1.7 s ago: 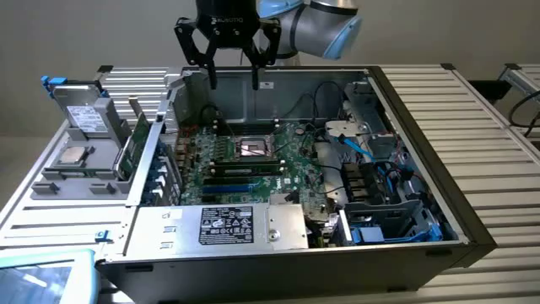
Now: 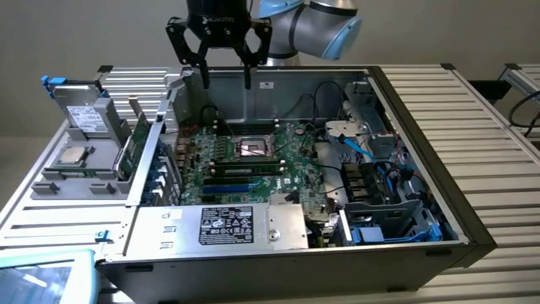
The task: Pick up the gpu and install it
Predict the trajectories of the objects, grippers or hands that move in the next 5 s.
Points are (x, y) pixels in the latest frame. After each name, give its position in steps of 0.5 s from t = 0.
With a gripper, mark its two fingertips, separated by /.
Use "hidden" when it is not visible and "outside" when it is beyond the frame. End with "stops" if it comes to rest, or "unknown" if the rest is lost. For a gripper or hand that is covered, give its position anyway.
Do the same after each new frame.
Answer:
gripper: (243, 85)/(206, 85) (229, 84)/(192, 84) (215, 83)/(178, 83) (201, 82)/(165, 82) (188, 81)/(152, 81) (176, 80)/(140, 80) (164, 79)/(128, 79) (151, 78)/(116, 78) (138, 78)/(103, 78) (125, 79)/(90, 79) (116, 79)/(81, 79)

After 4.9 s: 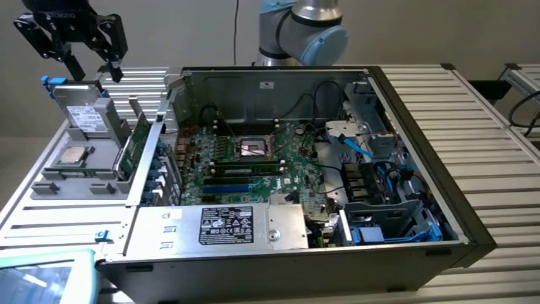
gripper: (116, 79)/(81, 79) (116, 79)/(81, 79) (116, 79)/(81, 79) (116, 79)/(81, 79) (117, 83)/(82, 83) (116, 87)/(83, 87) (114, 92)/(85, 92) (114, 97)/(86, 97) (113, 102)/(90, 102) (114, 106)/(91, 106) (115, 112)/(93, 112)

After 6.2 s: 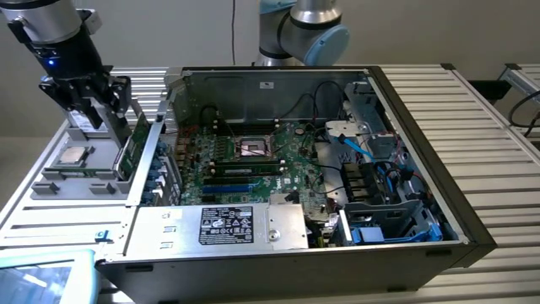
gripper: (123, 126)/(101, 126) (129, 130)/(106, 130) (134, 134)/(112, 134) (135, 137)/(114, 136) (136, 139)/(115, 138) (136, 141)/(116, 140) (137, 144)/(117, 143) (137, 144)/(117, 143) (136, 145)/(119, 145) stops

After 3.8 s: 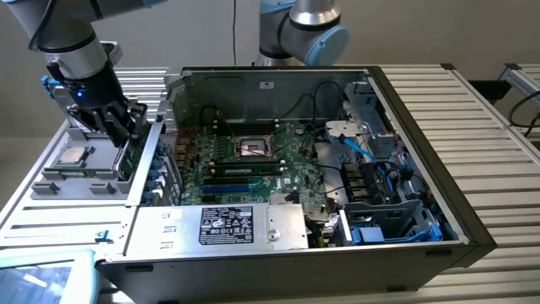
green graphics card: (132, 147) (132, 147) (132, 147) (132, 147) (132, 147) (130, 145) (128, 141) (126, 138) (124, 135) (121, 129) (117, 119)
gripper: (136, 145)/(119, 144) (136, 145)/(119, 145) (134, 146)/(123, 146) (135, 147)/(123, 146) (134, 147)/(125, 146) (134, 147)/(125, 146) (134, 147)/(125, 146) (131, 142)/(123, 142) (128, 134)/(119, 133) (124, 125)/(114, 125) (119, 116)/(110, 116)

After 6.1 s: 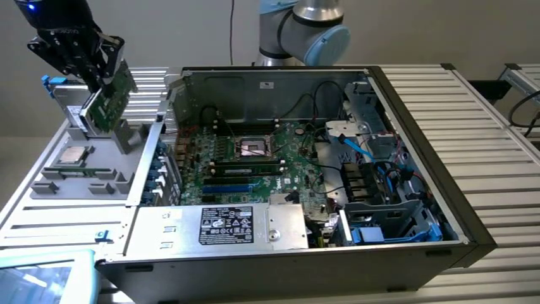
green graphics card: (108, 99) (102, 87) (97, 78) (92, 68) (87, 59) (83, 50) (82, 49) stops
gripper: (109, 94)/(99, 94) (104, 83)/(93, 82) (99, 73)/(89, 73) (95, 64)/(84, 63) (89, 50)/(77, 50) (85, 43)/(73, 43) (85, 41)/(72, 42) stops

